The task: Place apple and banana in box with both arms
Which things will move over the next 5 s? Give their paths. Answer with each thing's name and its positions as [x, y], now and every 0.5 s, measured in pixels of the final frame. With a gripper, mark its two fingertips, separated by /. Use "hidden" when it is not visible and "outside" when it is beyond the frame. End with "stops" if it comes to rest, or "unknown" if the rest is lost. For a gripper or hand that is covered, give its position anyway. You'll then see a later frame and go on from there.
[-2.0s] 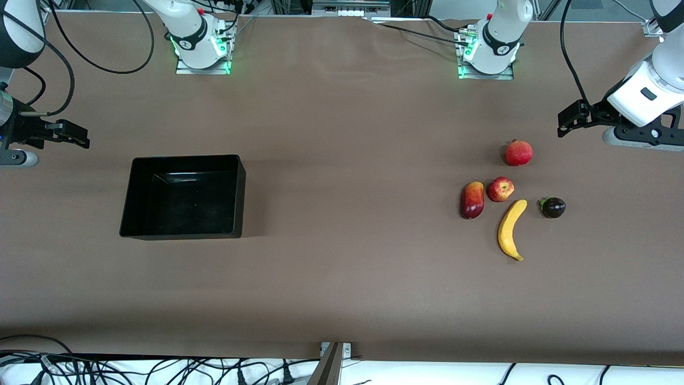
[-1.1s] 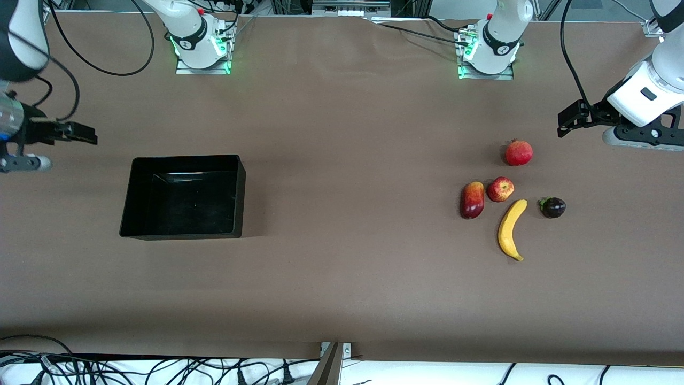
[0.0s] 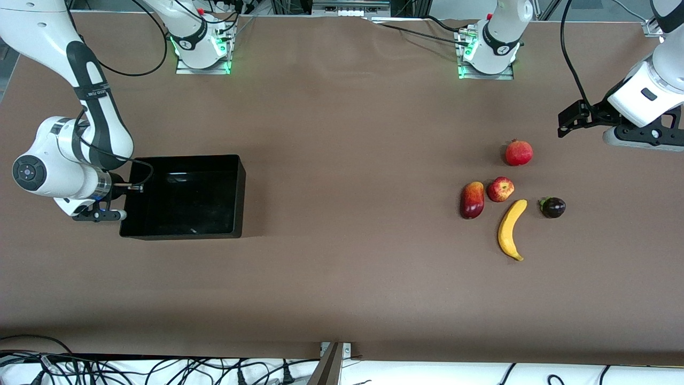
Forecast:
black box: [184, 197] [189, 198] [286, 178] [372, 175] [386, 181] stops
robot's left gripper: [560, 134]/[602, 138] [560, 134]/[602, 138] [559, 136]/[600, 140] [560, 137]/[601, 140] [559, 137]/[600, 141] [551, 153]/[590, 157] [521, 181]/[555, 185] [497, 181]/[525, 190] [490, 177]/[515, 192] [486, 177]/[510, 194] [490, 183]/[506, 194]
robot's right gripper: [133, 191]/[145, 191] [142, 190]/[143, 190] [234, 175]/[235, 175] [323, 170]/[324, 170] [329, 176]/[343, 175] [231, 184]/[267, 182] [110, 191]/[148, 187] [74, 159]/[113, 156] [81, 152]/[119, 149] stops

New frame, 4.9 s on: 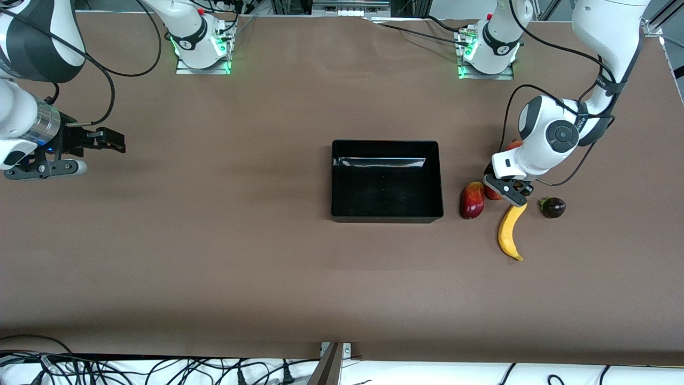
red-yellow apple: [497, 188] [474, 178] hidden hidden hidden hidden [356, 173] stops
robot's left gripper: [489, 182]/[505, 194] [478, 174]/[496, 187] [393, 153]/[413, 160] [346, 164]/[364, 168] [347, 173]/[365, 175] [341, 172]/[368, 176] [418, 180]/[450, 185] [491, 204]/[518, 218] [497, 213]/[521, 230] [496, 214]/[514, 226] [502, 215]/[511, 222]
robot's right gripper: [83, 153]/[121, 149] [83, 153]/[121, 149] [58, 153]/[101, 151] [55, 148]/[98, 146] [67, 145]/[108, 141] stops

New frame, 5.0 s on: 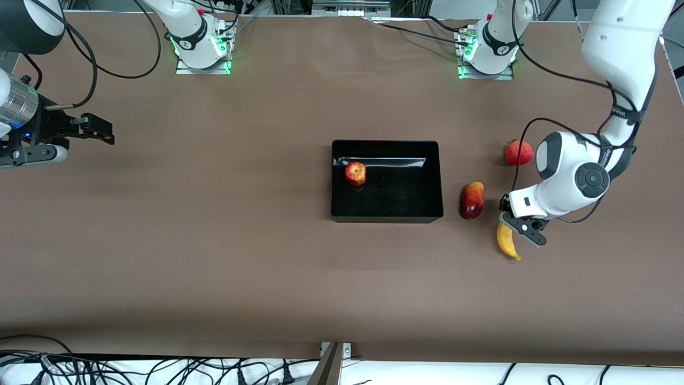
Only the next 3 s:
yellow banana: [509, 227] [461, 205] [412, 184] [399, 177] stops
robot's left gripper: [502, 216]/[511, 223] [444, 184]/[452, 193] [399, 163]/[405, 172] [397, 163]/[403, 172] [408, 169]/[426, 190] [487, 142]/[517, 165] [565, 116]/[605, 132]

